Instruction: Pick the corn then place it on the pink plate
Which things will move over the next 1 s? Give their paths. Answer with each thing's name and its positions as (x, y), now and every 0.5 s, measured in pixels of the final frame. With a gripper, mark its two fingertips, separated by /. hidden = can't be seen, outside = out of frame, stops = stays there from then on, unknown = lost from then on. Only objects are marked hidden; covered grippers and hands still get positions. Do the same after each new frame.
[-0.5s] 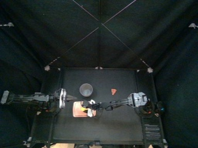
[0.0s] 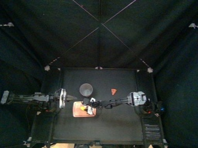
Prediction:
yellow corn: (84, 109) (82, 114) (82, 114)
right gripper: (83, 110)/(82, 104) (88, 107)/(88, 100) (102, 107)/(101, 101)

